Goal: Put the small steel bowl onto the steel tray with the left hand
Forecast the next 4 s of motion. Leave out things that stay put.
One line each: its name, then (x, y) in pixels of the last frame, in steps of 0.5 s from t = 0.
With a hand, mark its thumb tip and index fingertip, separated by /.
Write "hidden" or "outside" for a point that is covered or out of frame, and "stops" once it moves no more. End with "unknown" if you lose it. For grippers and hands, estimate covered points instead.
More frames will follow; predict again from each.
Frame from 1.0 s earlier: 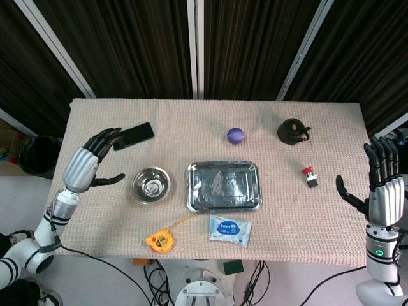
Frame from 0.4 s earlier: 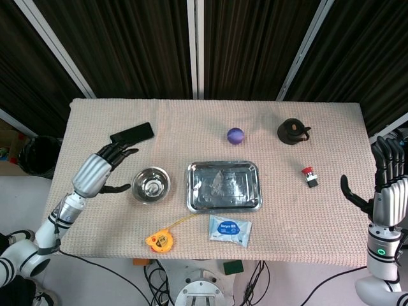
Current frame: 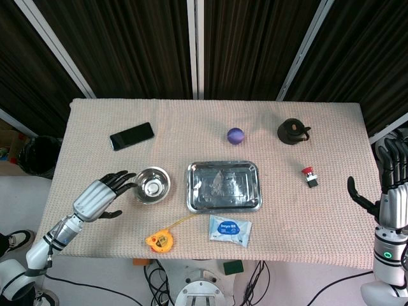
small steel bowl: (151, 185) (151, 185) (152, 185) (154, 184) (160, 184) (203, 188) (218, 186) (223, 184) (223, 183)
left robot hand: (122, 212)/(137, 185) (136, 210)/(149, 190) (140, 204)/(151, 189) (143, 200)/(153, 184) (150, 197)/(161, 181) (194, 198)/(208, 185) (210, 196)/(225, 182) (212, 195)/(225, 183) (177, 182)/(192, 170)
right robot hand: (351, 177)/(381, 147) (350, 177)/(378, 146) (351, 176)/(380, 146) (353, 175)/(382, 146) (356, 175)/(386, 146) (367, 172)/(400, 143) (373, 171)/(407, 142) (372, 171)/(407, 142) (369, 176)/(401, 146)

